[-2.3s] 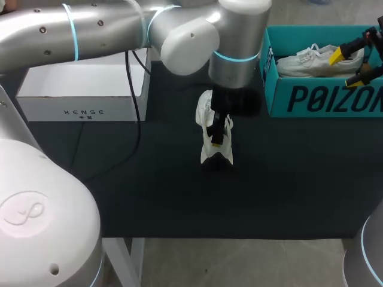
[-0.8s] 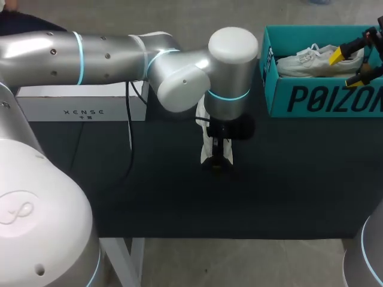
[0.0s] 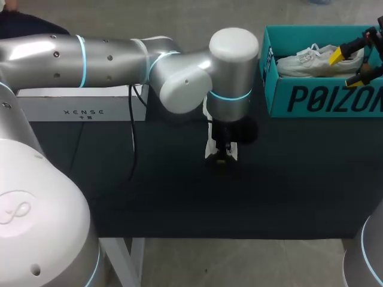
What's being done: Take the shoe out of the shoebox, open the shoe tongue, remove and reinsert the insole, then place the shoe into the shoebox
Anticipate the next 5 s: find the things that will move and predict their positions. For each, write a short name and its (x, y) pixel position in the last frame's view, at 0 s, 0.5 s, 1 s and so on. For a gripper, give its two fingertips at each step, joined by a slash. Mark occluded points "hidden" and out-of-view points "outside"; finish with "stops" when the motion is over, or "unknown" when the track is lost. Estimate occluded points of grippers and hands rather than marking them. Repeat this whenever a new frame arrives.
white sneaker with black N logo: (220, 126) (220, 125) (220, 125) (220, 125) (220, 125) (220, 125) (220, 124) (213, 101) (207, 80) (204, 79) (192, 67)
left gripper: (221, 163)/(221, 153) (221, 163)/(221, 155) (221, 163)/(221, 155) (221, 163)/(221, 155) (221, 163)/(221, 155) (221, 163)/(221, 155) (218, 162)/(220, 155) (201, 139)/(204, 133) (184, 118)/(188, 112) (175, 114)/(180, 109) (150, 94)/(156, 90)

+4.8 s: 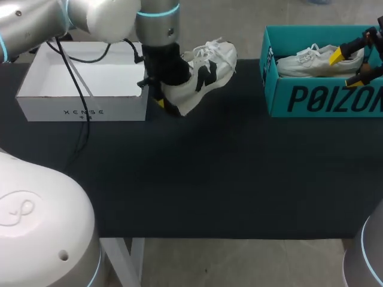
white sneaker with black N logo: (199, 77) (182, 51) (179, 50) (174, 49) (151, 50) (124, 46) (117, 46) (109, 44) (93, 46) (84, 55) (81, 67)
left gripper: (163, 108)/(168, 103) (131, 74)/(138, 70) (129, 73)/(136, 69) (122, 69)/(129, 65) (96, 61)/(104, 58) (68, 49)/(76, 48) (61, 49)/(69, 47) (54, 46)/(61, 45) (39, 48)/(46, 47) (31, 55)/(39, 54) (30, 65)/(37, 65)

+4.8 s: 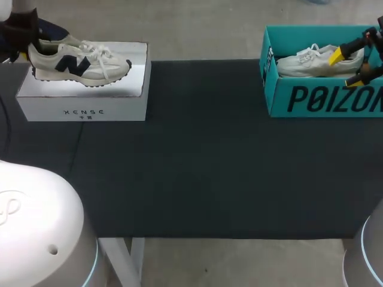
white sneaker with black N logo: (79, 62) (83, 74) (86, 82) (87, 85) (85, 88) stops
left gripper: (28, 61)/(35, 60) (33, 71)/(40, 71) (36, 82)/(44, 81) (38, 85)/(46, 84) (28, 80)/(56, 85) (28, 70)/(59, 74) (30, 64)/(62, 66) (36, 58)/(68, 56) (50, 62)/(74, 52) (66, 64)/(79, 47) (84, 63)/(80, 47)
right gripper: (330, 64)/(347, 85) (330, 64)/(347, 85) (330, 64)/(347, 85) (330, 64)/(347, 85) (330, 64)/(347, 85) (330, 64)/(347, 85) (330, 64)/(347, 85) (330, 64)/(347, 85) (330, 64)/(347, 85) (333, 64)/(350, 84) (340, 62)/(362, 78)

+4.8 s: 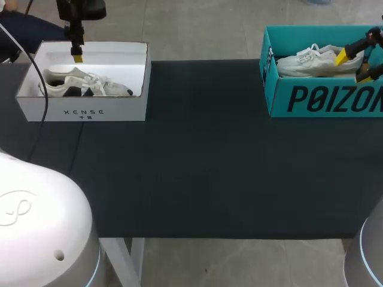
left gripper: (79, 63)/(82, 45) (91, 62)/(78, 51) (100, 62)/(75, 56) (101, 63)/(73, 58) (103, 64)/(72, 61) stops
right gripper: (336, 65)/(356, 82) (347, 59)/(371, 72) (356, 55)/(382, 64) (361, 56)/(382, 63) (365, 55)/(382, 60) (364, 46)/(382, 49) (355, 45)/(382, 48) (349, 50)/(379, 50) (346, 59)/(376, 59) (348, 63)/(371, 64) (352, 66)/(367, 67)

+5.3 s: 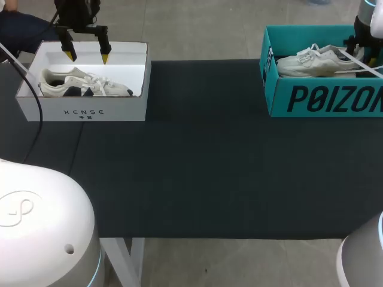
plain white sneaker: (321, 63) (319, 63) (320, 53) (322, 36) (324, 20) (313, 14) (287, 31) (266, 51) (258, 60) (248, 74) (233, 95)
right gripper: (350, 66)/(369, 66) (355, 66)/(365, 66) (359, 57)/(366, 58) (363, 42)/(370, 43) (367, 27)/(374, 29) (359, 17)/(366, 19) (336, 33)/(344, 33) (318, 50)/(325, 51) (311, 58)/(318, 58) (302, 70)/(309, 71) (286, 90)/(293, 91)

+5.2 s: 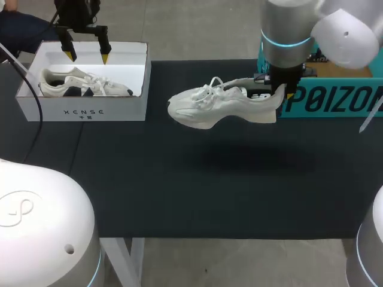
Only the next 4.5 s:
plain white sneaker: (226, 104) (211, 127) (215, 141) (214, 144) stops
right gripper: (280, 98)/(287, 99) (262, 126)/(269, 127) (263, 135)/(271, 136) (261, 140)/(268, 141) (259, 145)/(266, 145) (248, 135)/(271, 134) (241, 125)/(275, 121) (247, 122)/(273, 112) (254, 123)/(271, 109) (268, 127)/(272, 106)

